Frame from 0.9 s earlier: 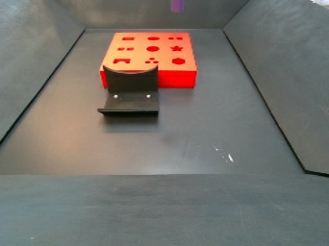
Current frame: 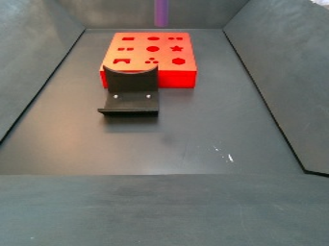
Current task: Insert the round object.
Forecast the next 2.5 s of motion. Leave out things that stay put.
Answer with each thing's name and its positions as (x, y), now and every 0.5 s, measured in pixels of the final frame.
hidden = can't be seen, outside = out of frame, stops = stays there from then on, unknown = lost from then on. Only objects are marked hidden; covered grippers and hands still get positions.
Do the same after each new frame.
purple cylindrical peg: (161, 13) (152, 18) (153, 23) (151, 25) stops

